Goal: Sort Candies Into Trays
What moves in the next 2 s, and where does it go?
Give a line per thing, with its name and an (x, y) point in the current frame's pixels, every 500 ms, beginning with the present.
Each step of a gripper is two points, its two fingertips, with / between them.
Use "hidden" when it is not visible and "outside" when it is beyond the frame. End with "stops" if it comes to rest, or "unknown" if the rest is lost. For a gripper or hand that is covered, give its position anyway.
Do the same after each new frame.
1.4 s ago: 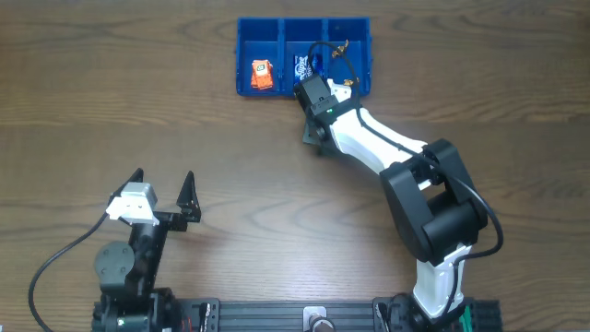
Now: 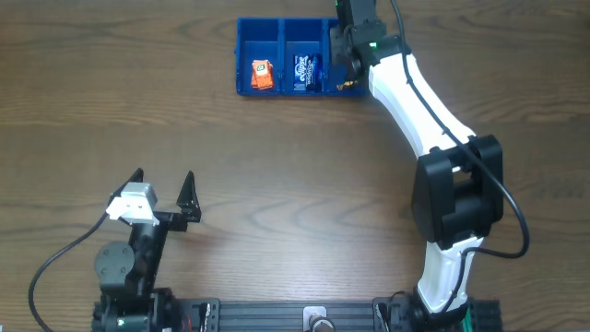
robot's right gripper: (348, 36)/(361, 35) outside (428, 156)/(483, 161) (419, 165)/(470, 169) (419, 165)/(470, 169)

